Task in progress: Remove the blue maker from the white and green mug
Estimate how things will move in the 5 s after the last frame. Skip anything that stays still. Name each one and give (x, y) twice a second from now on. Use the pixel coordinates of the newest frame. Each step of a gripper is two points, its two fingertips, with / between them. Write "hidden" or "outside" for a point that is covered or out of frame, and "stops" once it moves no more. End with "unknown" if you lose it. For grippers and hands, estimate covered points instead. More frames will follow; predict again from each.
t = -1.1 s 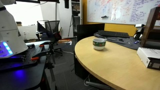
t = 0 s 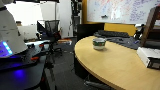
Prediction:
blue marker: (101, 43) (101, 43) (101, 43) (101, 43) (101, 43) (101, 43) (101, 43) (102, 40) (100, 34) (98, 38) (100, 52)
gripper: (81, 11)/(77, 13) (83, 23)/(82, 22) (92, 31)/(91, 29) (97, 37)/(97, 35) (98, 40)/(98, 38) (100, 41)/(101, 39) (101, 44)/(102, 42) (103, 42)/(103, 41) (101, 32)/(101, 31) (98, 39)/(97, 38) (102, 53)/(99, 52)

